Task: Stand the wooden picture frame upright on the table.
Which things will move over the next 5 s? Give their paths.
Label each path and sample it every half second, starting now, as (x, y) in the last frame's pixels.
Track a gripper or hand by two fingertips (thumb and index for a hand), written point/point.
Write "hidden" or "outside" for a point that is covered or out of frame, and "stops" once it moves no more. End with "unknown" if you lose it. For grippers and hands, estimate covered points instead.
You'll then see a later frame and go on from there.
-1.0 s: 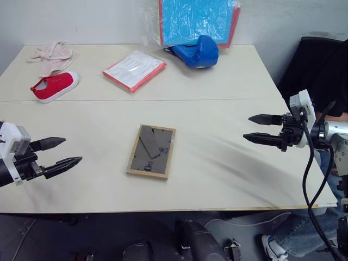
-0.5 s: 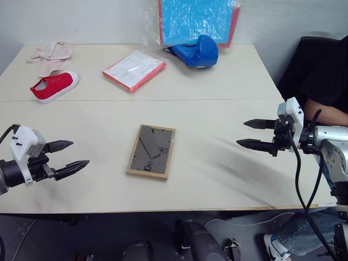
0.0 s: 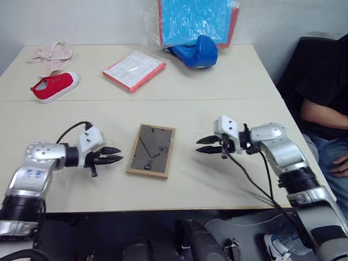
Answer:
wooden picture frame: (152, 151) (162, 150) (162, 147) (161, 145) (161, 138) (156, 129) (160, 127) (157, 126) (155, 121) (157, 120) (160, 121)
left gripper: (121, 151)/(123, 158) (141, 155)/(142, 158) (150, 157)/(152, 158) (159, 160)/(161, 158) (162, 159)/(165, 156) (158, 155)/(160, 152) (161, 153)/(163, 151) (159, 151)/(162, 149) (158, 149)/(160, 146) (128, 138)/(136, 146) (102, 130)/(115, 156)
right gripper: (196, 142)/(195, 150) (181, 146)/(181, 148) (178, 147)/(178, 149) (174, 148)/(174, 150) (173, 142)/(172, 148) (171, 116)/(168, 135) (166, 112)/(159, 143) (193, 100)/(191, 128) (175, 107)/(175, 119) (167, 111)/(169, 115) (173, 126)/(169, 136)
human hand: (333, 162)/(330, 171) (332, 162)/(330, 170) (335, 164)/(332, 172) (338, 166)/(334, 175) (338, 164)/(335, 173) (339, 156)/(336, 165) outside outside outside (331, 154)/(334, 159) (336, 160)/(333, 169)

